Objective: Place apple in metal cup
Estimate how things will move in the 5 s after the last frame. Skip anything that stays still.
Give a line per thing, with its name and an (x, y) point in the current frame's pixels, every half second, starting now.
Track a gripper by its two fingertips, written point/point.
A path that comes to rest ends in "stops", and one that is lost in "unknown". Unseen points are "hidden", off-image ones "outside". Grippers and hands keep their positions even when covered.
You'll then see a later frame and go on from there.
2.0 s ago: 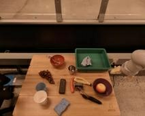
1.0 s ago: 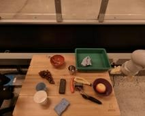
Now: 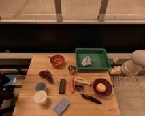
purple bowl: (102, 87) (102, 87) (102, 87) (102, 87) (102, 87) (102, 87) (102, 87) (104, 87) stops
robot's right gripper: (113, 73)/(130, 79) (108, 73)/(125, 78) (103, 74)/(118, 78) (99, 78)/(114, 82) (94, 81)/(110, 85) (93, 82)/(108, 86) (96, 81)/(110, 87) (97, 82)/(110, 89) (98, 84)/(109, 90) (100, 86)/(104, 88) (101, 85)/(104, 87)

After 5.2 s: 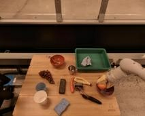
red-yellow apple: (102, 85) (100, 83) (98, 82) (98, 79) (99, 76) (90, 69) (84, 68) (77, 68) (72, 68) (71, 66) (71, 66)
purple bowl: (105, 86) (103, 85) (101, 84) (94, 84) stops
yellow banana: (82, 81) (82, 81) (82, 81) (78, 79) stops
robot's right gripper: (101, 84)/(104, 86) (100, 82)/(103, 84) (99, 82)/(103, 83) (100, 81)/(103, 82) (101, 76)/(105, 77) (93, 69)/(96, 70) (85, 67)/(89, 68) (79, 67)/(82, 67) (75, 67)/(78, 67) (73, 65)/(76, 65) (70, 65)/(78, 66)

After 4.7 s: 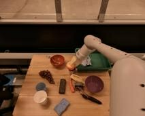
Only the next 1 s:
robot's right gripper: (72, 65)/(76, 65) (69, 65)/(79, 65) (70, 64)/(80, 65)

